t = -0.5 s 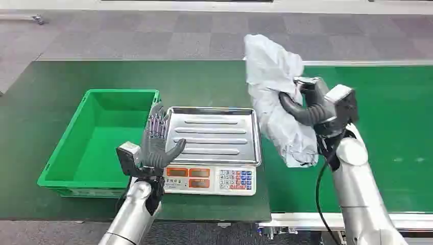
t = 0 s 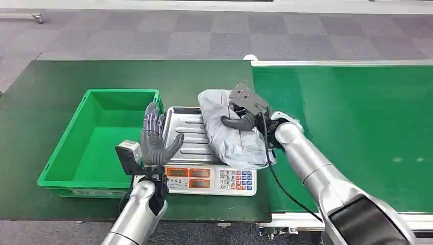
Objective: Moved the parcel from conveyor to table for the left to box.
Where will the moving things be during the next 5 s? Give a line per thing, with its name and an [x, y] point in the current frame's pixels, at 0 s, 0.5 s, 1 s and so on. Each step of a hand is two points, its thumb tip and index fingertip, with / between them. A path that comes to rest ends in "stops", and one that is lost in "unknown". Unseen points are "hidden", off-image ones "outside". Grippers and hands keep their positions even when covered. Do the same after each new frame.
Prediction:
grey plastic parcel bag: [233, 130] [222, 128] [210, 125] [210, 125] [210, 125] [210, 125] [210, 125] [209, 125] [201, 120] [165, 106] [143, 116]
left robot hand: [181, 135]/[162, 115] [184, 135]/[166, 113] [187, 134]/[170, 111] [188, 135]/[170, 112] [186, 135]/[168, 111] [192, 142]/[170, 109] [210, 155]/[202, 112] [219, 149]/[216, 121] [206, 135]/[199, 124] [172, 121]/[156, 111] [152, 120]/[139, 110]
right robot hand: [223, 119]/[230, 103] [222, 111]/[228, 87] [222, 102]/[226, 70] [236, 95]/[248, 60] [318, 110]/[356, 89] [312, 148]/[341, 124] [309, 156]/[336, 131] [304, 158]/[328, 133] [302, 161]/[324, 135] [304, 162]/[329, 136] [303, 164]/[328, 138]

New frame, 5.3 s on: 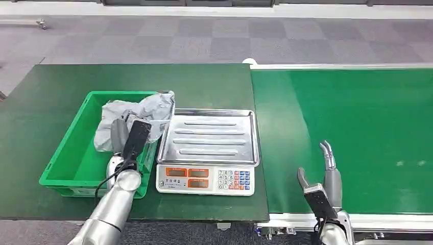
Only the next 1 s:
left robot hand: [141, 120]/[127, 112] [130, 120]/[98, 106] [119, 120]/[68, 100]

